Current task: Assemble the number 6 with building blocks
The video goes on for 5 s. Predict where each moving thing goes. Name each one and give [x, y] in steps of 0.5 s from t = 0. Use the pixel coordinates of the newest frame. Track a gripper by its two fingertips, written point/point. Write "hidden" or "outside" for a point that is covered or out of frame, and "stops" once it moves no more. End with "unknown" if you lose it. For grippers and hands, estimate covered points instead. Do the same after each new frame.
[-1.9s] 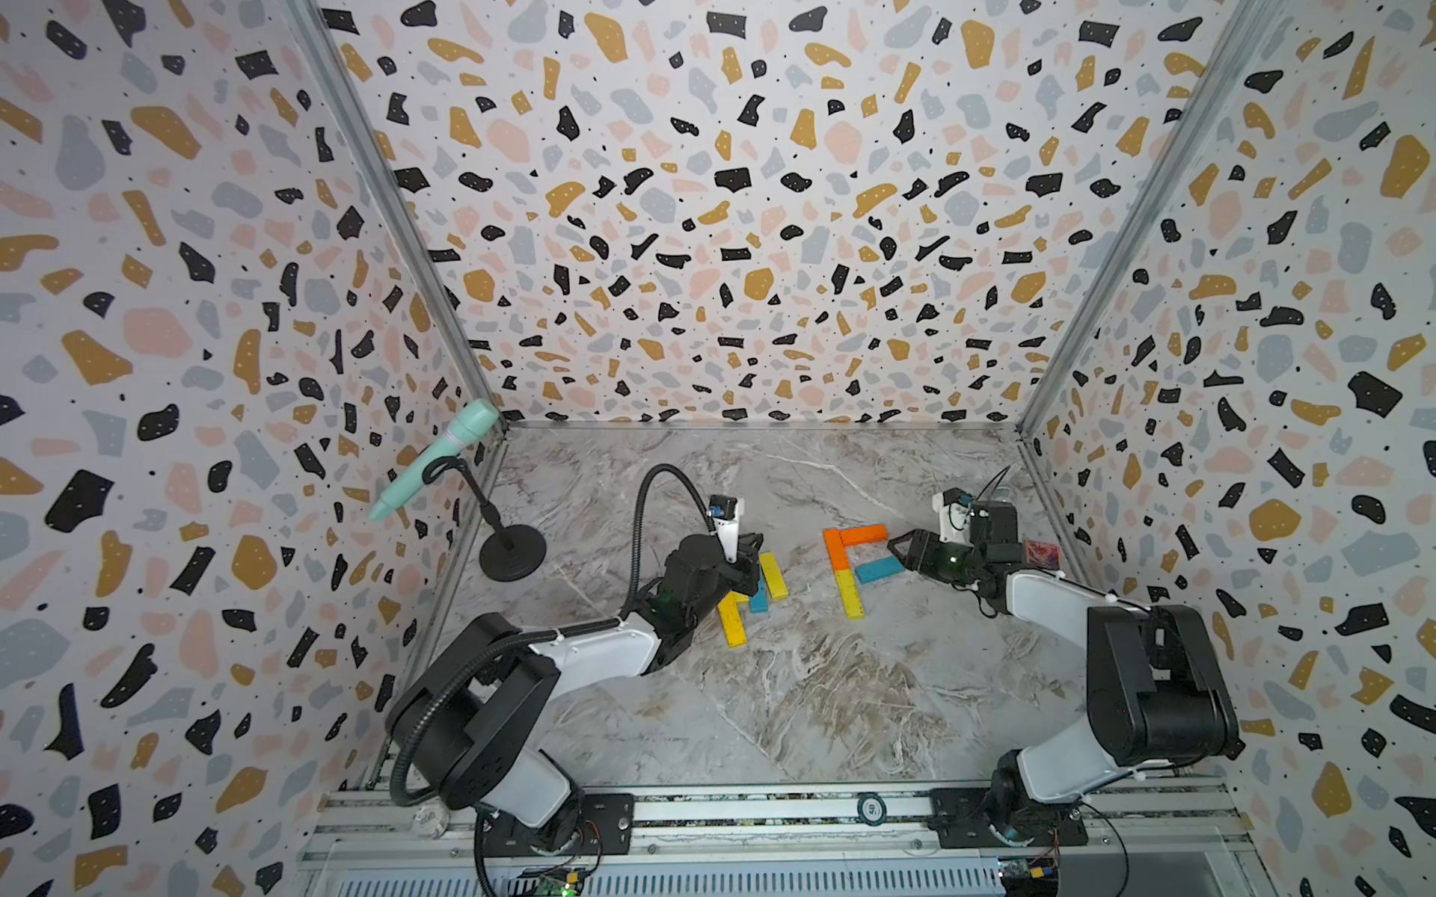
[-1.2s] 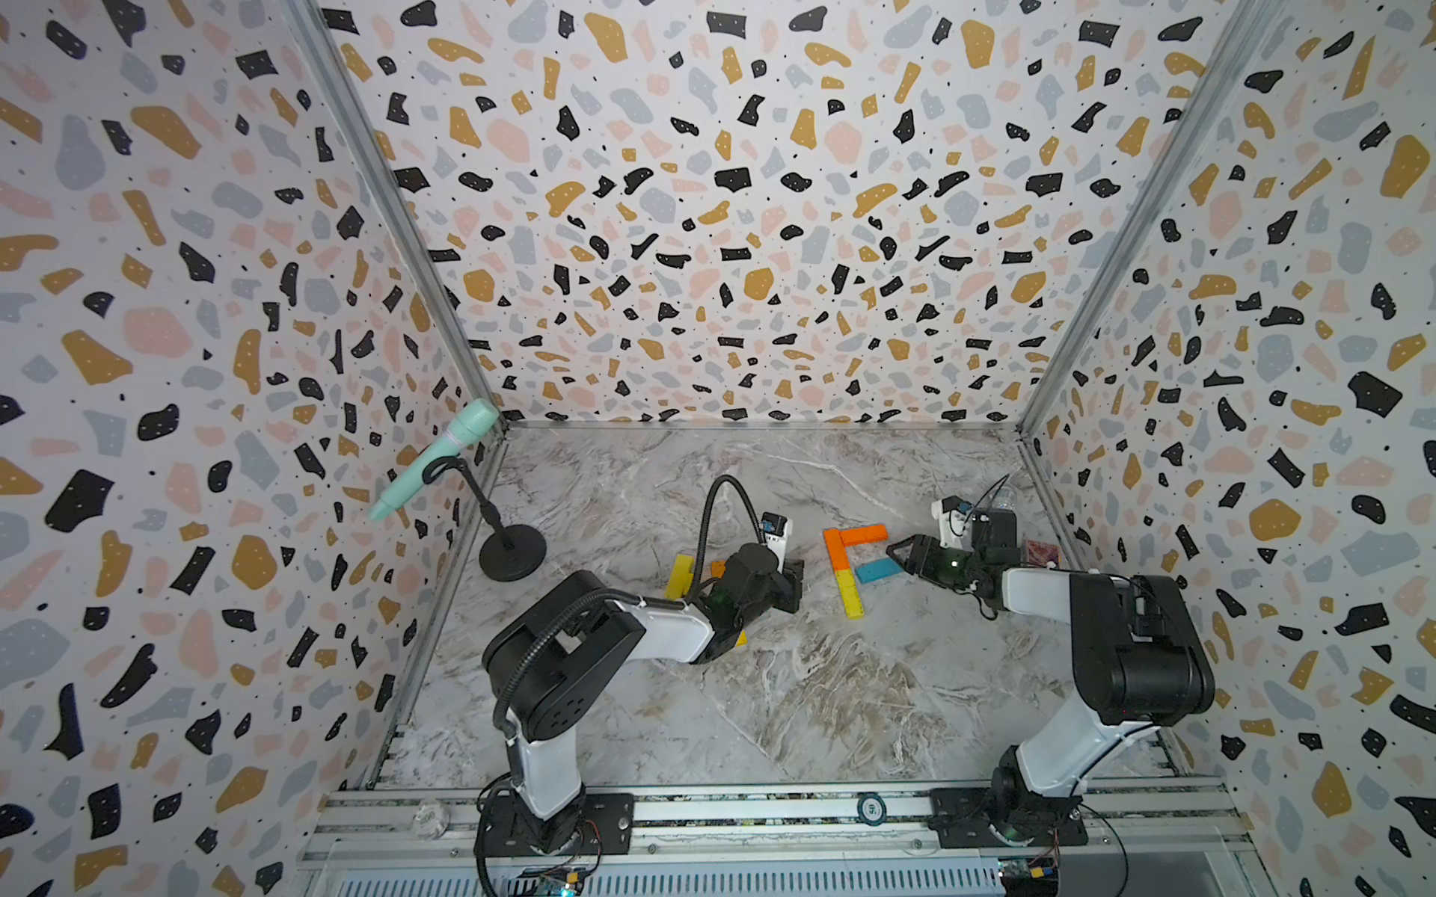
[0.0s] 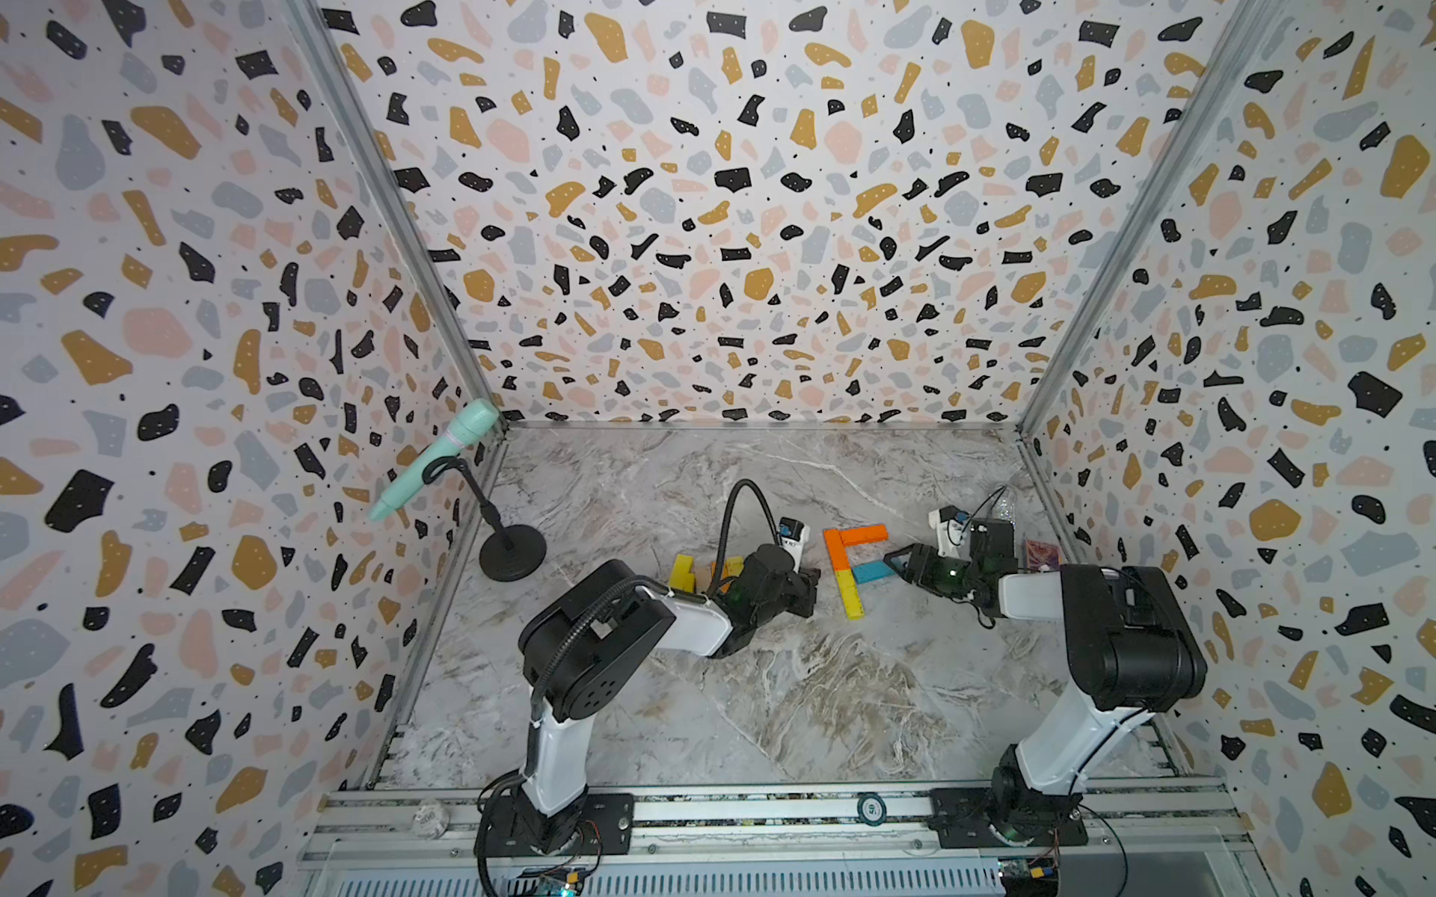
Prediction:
light yellow block: hidden hidden hidden hidden hidden hidden [772, 574] [772, 574] [772, 574] hidden [846, 558]
left gripper: [821, 572]/[812, 614] [821, 572]/[812, 614] [821, 572]/[812, 614] [819, 572]/[812, 614] [819, 572]/[812, 614] [802, 542]/[793, 588] [719, 513]/[720, 559] [695, 527]/[698, 571] stops
right gripper: [882, 556]/[897, 574] [883, 559]/[899, 576] [883, 559]/[899, 576] [880, 557]/[896, 574] [880, 556]/[895, 574] [861, 545]/[876, 567] [794, 561]/[809, 588] [774, 586]/[790, 614] [762, 578]/[778, 607] [760, 568]/[774, 597] [809, 561]/[822, 590]

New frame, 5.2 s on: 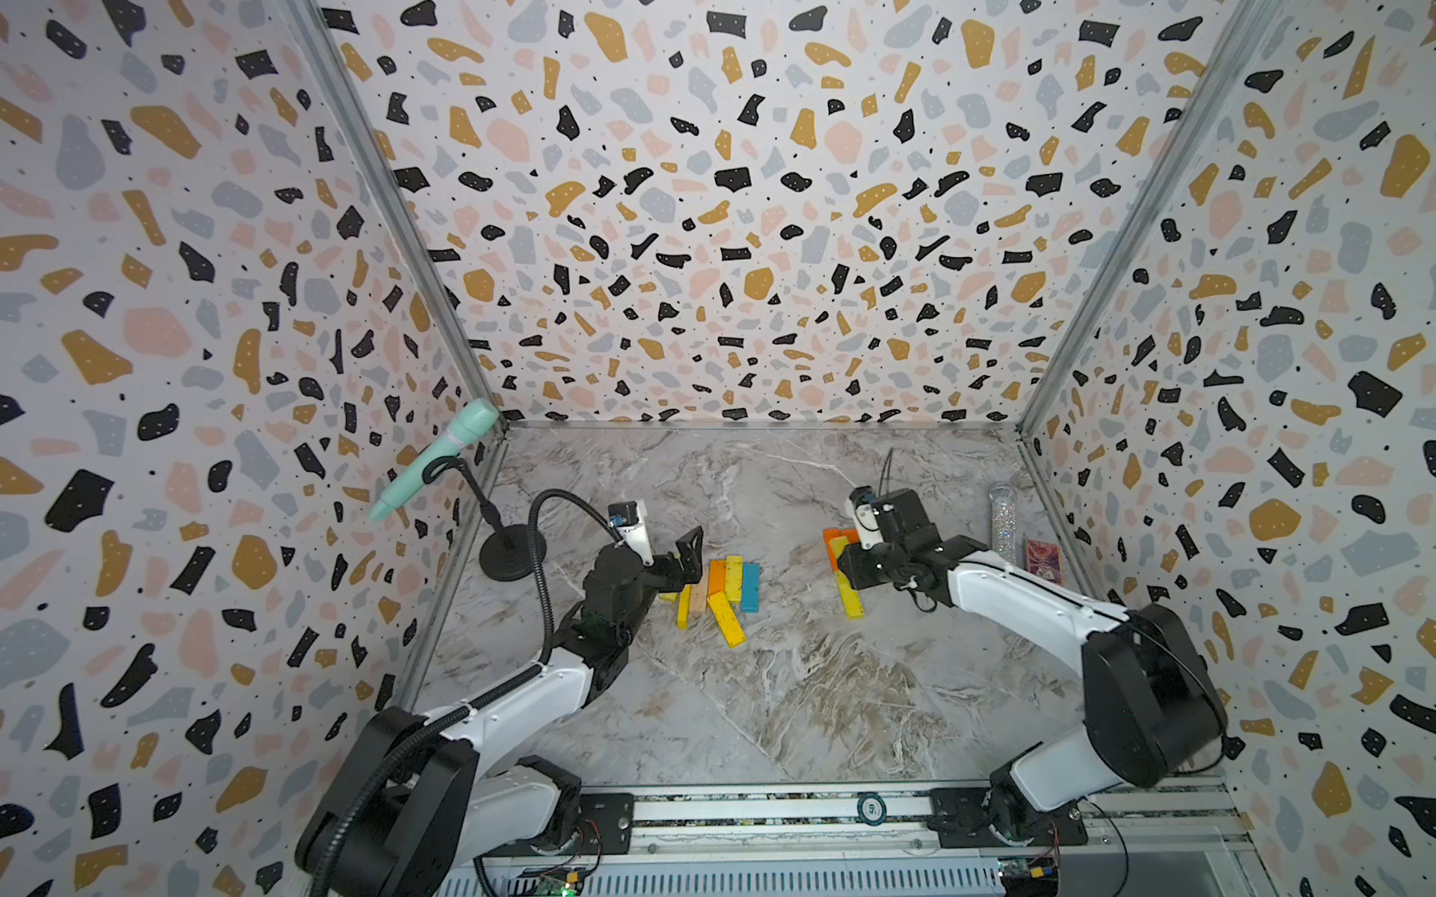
light yellow block: [846, 558] [904, 603] stops
right gripper: [839, 558]/[853, 588] [894, 583]/[900, 614] [904, 590]/[908, 621] [908, 594]/[910, 627] [913, 605]/[912, 638] [918, 613]/[912, 645] [921, 600]/[917, 630] [906, 585]/[907, 618] [910, 583]/[910, 616] [920, 586]/[917, 618] [923, 594]/[918, 625]

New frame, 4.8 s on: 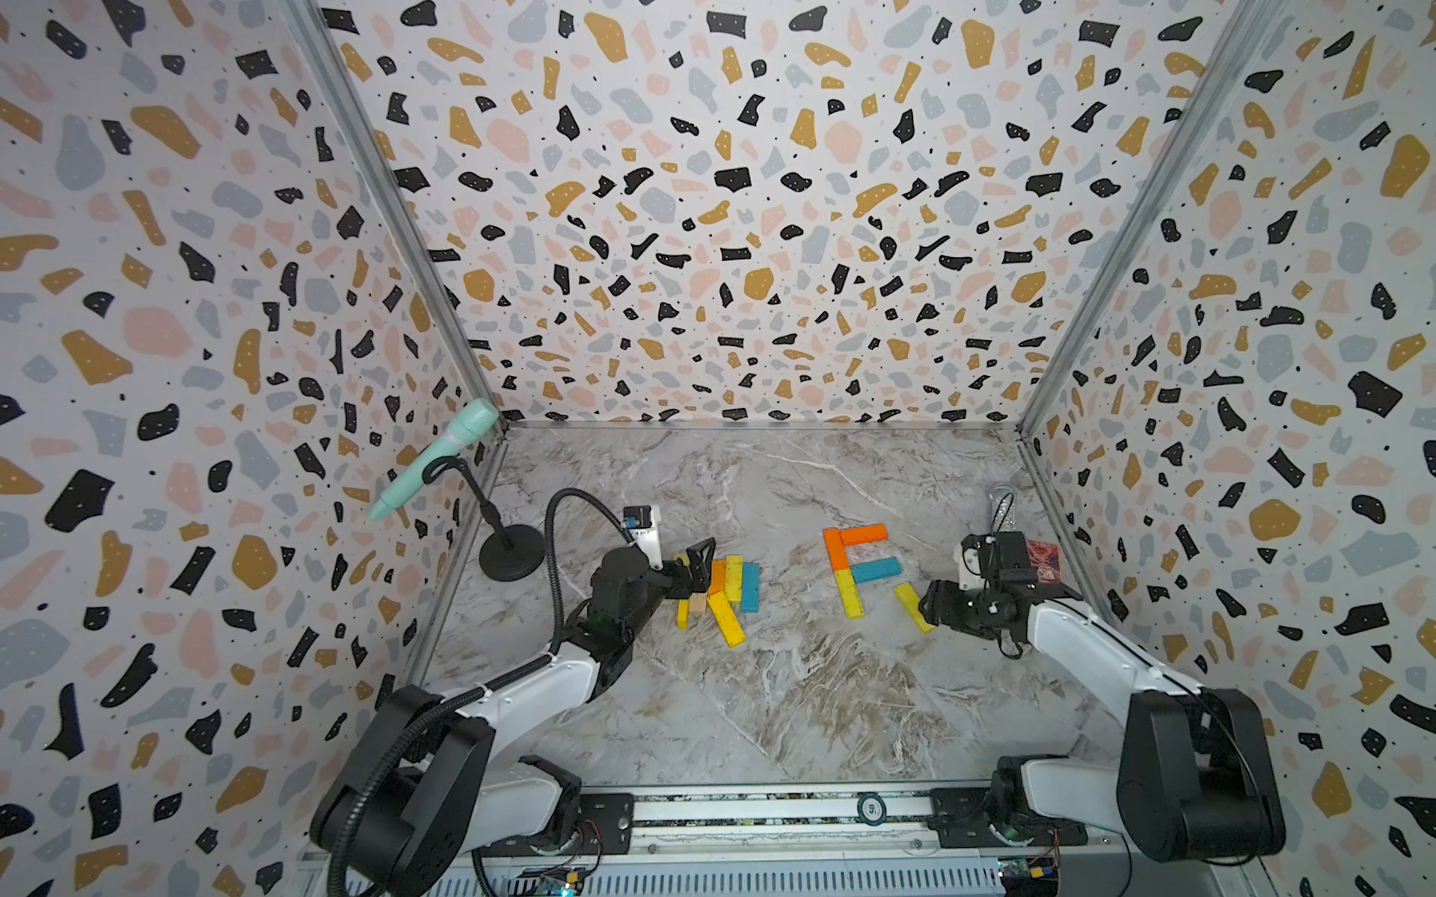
right gripper: [927, 588]/[922, 619] [917, 603]/[911, 632] [915, 601]/[908, 629] [911, 596]/[906, 624] [902, 581]/[903, 614] [900, 573]/[902, 607] [921, 583]/[916, 614] [929, 595]/[922, 626] stops

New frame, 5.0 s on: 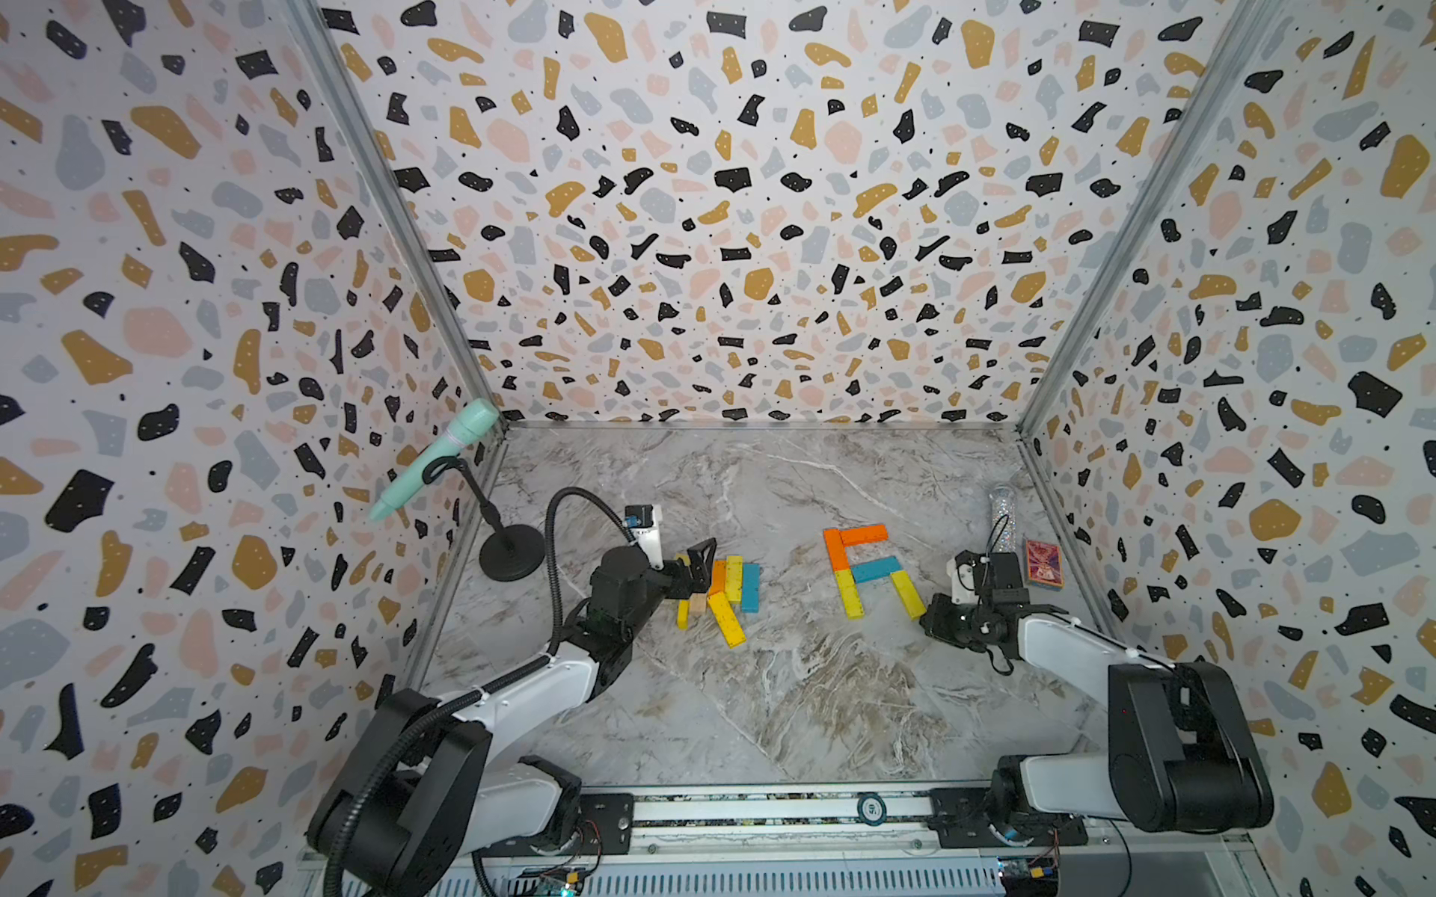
golden yellow block: [725, 619] [725, 619] [724, 618] [723, 618] [723, 617] [740, 623] [814, 639] [881, 656] [891, 658] [887, 655] [880, 652]
left gripper: [716, 538]/[709, 583] [702, 531]/[698, 580] [688, 527]/[688, 579] [674, 527]/[679, 580] [661, 527]/[669, 581] [667, 530]/[673, 582] [684, 536]/[684, 588] [698, 538]/[694, 590] stops
right gripper: [931, 599]/[922, 628] [861, 573]/[870, 600] [803, 573]/[821, 600] [755, 595]/[773, 625] [708, 617]/[726, 649] [727, 625]/[745, 656] [803, 638]/[818, 668] [874, 642]/[878, 671] [889, 640]/[887, 671] [874, 651]/[876, 679] [858, 648]/[865, 675]

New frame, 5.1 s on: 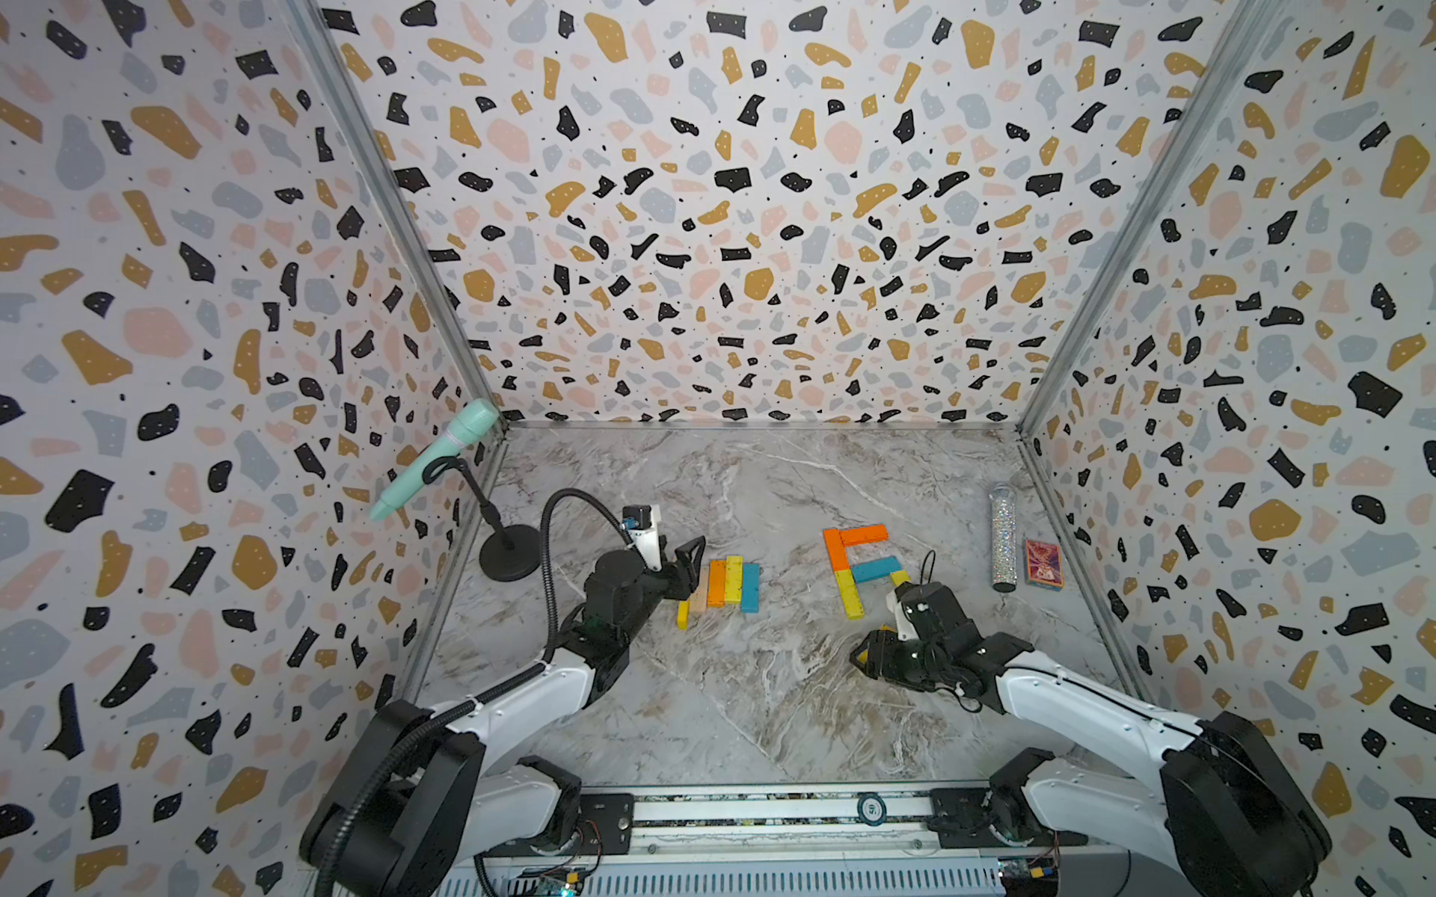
left gripper: [705, 536]/[693, 590] [722, 570]/[708, 619] [732, 587]/[716, 636] [738, 592]/[722, 643] [747, 600]/[733, 650] [785, 618]/[767, 663] [802, 621]/[786, 668] [813, 632]/[795, 676] [826, 640]/[807, 683] [836, 645]/[816, 685] [844, 643]/[825, 682]
right gripper: [855, 646]/[862, 673] [850, 649]/[860, 676] [840, 660]/[850, 685] [837, 657]/[849, 682] [858, 623]/[878, 652] [872, 665]/[890, 688] stops

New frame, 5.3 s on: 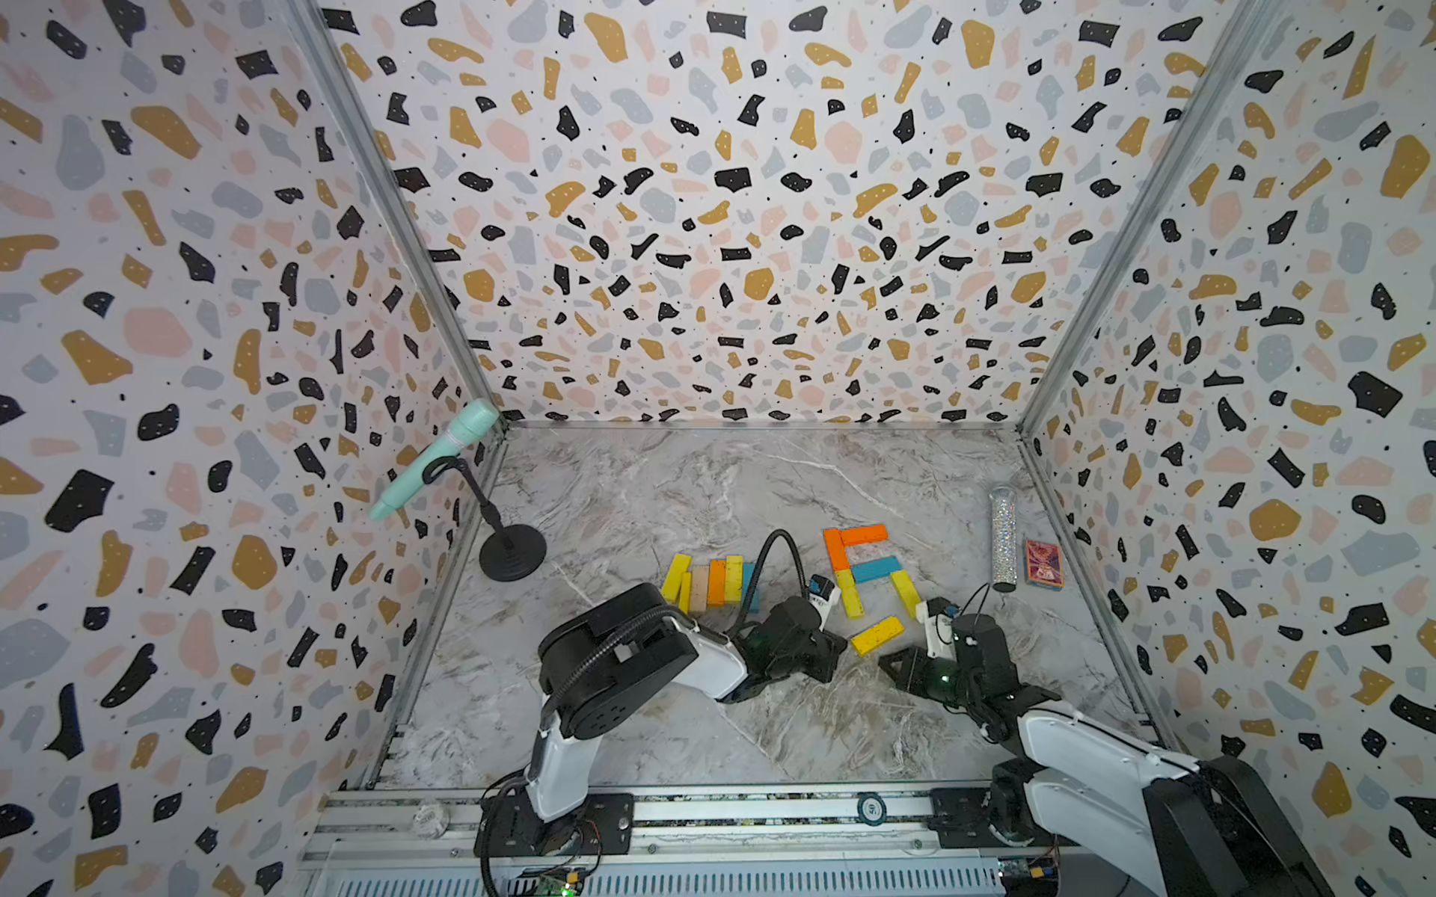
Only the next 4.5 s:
right gripper: [877, 659]/[895, 684] [874, 655]/[893, 680] [871, 651]/[890, 676] [871, 645]/[891, 670] [887, 630]/[903, 657] [902, 614]/[915, 644] [900, 619]/[917, 647] [883, 637]/[901, 662] stops

